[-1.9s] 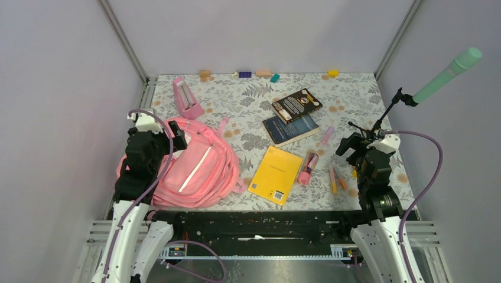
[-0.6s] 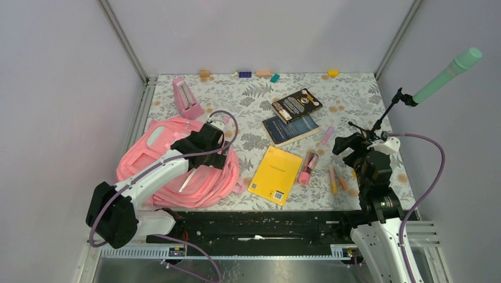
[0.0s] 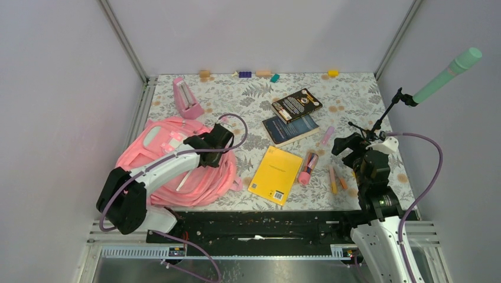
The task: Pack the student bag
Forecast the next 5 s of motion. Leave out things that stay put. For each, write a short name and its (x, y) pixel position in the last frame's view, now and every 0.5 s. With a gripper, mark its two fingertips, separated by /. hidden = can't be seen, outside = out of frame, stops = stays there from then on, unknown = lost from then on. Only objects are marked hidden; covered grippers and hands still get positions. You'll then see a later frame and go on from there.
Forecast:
pink backpack: (178, 161) (178, 161) (196, 162) (216, 167) (219, 171) (220, 172) (220, 172) (220, 172) (222, 172) (227, 167) (222, 162)
robot's left gripper: (207, 159)/(211, 161) (201, 153)/(202, 153) (215, 153)/(216, 154) (239, 162)/(240, 162) (242, 175)/(244, 179) (221, 154)/(243, 162) (181, 174)/(203, 164) (167, 173)/(187, 159) (179, 167)/(181, 166) (183, 152)/(184, 152) (184, 135)/(185, 135)
robot's right gripper: (337, 139)/(355, 149) (322, 140)/(340, 146) (304, 147)/(320, 149) (291, 157)/(306, 157) (285, 159)/(299, 157) (265, 158)/(277, 152) (238, 156)/(249, 150) (240, 164)/(246, 160) (245, 164)/(245, 164) (248, 156)/(248, 156) (245, 151)/(245, 151)

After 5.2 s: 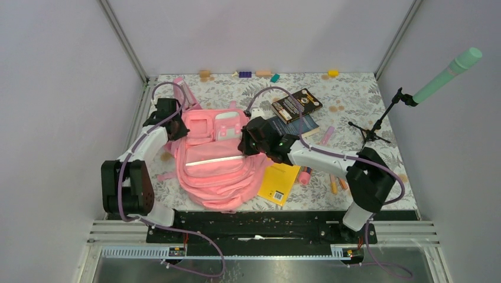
pink backpack: (219, 159) (218, 149) (218, 145) stops
robot's left gripper: (184, 134)/(184, 134) (187, 123)/(188, 123) (190, 118)/(191, 118) stops
robot's right gripper: (239, 147)/(239, 147) (232, 144)/(241, 142) (246, 156)/(258, 145) (240, 159)/(247, 145) (244, 164)/(249, 150) (246, 159)/(246, 156) (246, 160)/(246, 160) (243, 166)/(243, 166) (239, 170)/(239, 170) (233, 171)/(233, 171) (218, 167)/(218, 167)

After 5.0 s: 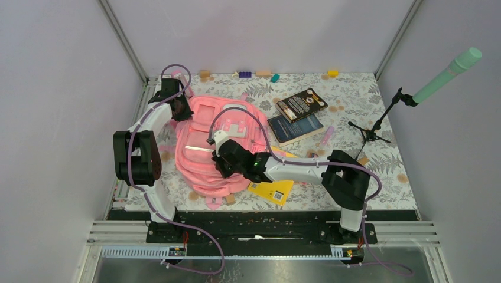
pink backpack: (221, 145) (221, 145) (221, 145) (221, 145) (223, 145) (225, 145) (227, 144) (229, 142) stops
robot's left gripper: (191, 117)/(191, 117) (180, 123)/(198, 115) (176, 145)/(192, 139) (182, 155)/(189, 153) (188, 154)/(189, 153) (193, 148)/(194, 148) (197, 145)/(197, 144) (200, 144)/(201, 143) (199, 146)/(200, 146) stops
robot's right gripper: (217, 167)/(217, 167) (221, 170)/(221, 170) (225, 170)/(225, 170) (225, 170)/(225, 170) (226, 170)/(226, 170) (228, 165)/(228, 165) (219, 159)/(219, 159) (206, 156)/(206, 156) (209, 158)/(219, 147) (237, 163)/(246, 149) (238, 161)/(242, 151)

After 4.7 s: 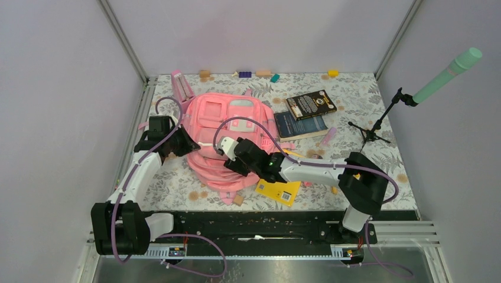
robot's left gripper: (199, 148)/(200, 147) (197, 148)/(200, 147) (187, 147)/(207, 142) (195, 165)/(213, 160) (200, 163)/(211, 161) (203, 159)/(213, 157) (205, 156)/(214, 153) (205, 160)/(213, 158) (206, 160)/(212, 158) (205, 159)/(207, 158) (198, 156)/(200, 156)
robot's right gripper: (238, 164)/(245, 150) (240, 155)/(240, 155) stops

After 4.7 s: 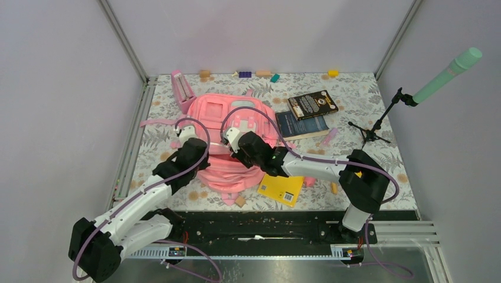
robot's left gripper: (201, 158)/(203, 157) (196, 155)/(197, 154) (193, 152)/(194, 152) (188, 151)/(192, 150) (188, 150)/(191, 149) (188, 150)/(190, 149) (189, 149)/(190, 149) (190, 144)/(191, 144) (187, 136)/(197, 136) (185, 136)/(203, 143) (203, 142)/(219, 158)

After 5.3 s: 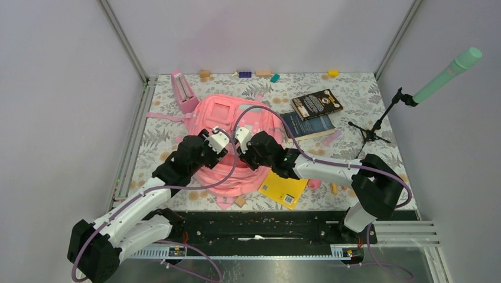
yellow-orange highlighter: (333, 180) (333, 180) (333, 180) (333, 180) (333, 180) (333, 180) (332, 180) (331, 178) (334, 176) (311, 175) (266, 178)
robot's right gripper: (241, 158)/(241, 158) (241, 157)/(243, 154) (261, 145)/(274, 136) (316, 165)/(332, 167) (329, 176)/(343, 182) (329, 181)/(341, 186) (326, 182)/(336, 186) (326, 182)/(330, 183) (329, 179)/(333, 180) (314, 177)/(318, 179) (262, 188)/(266, 188)

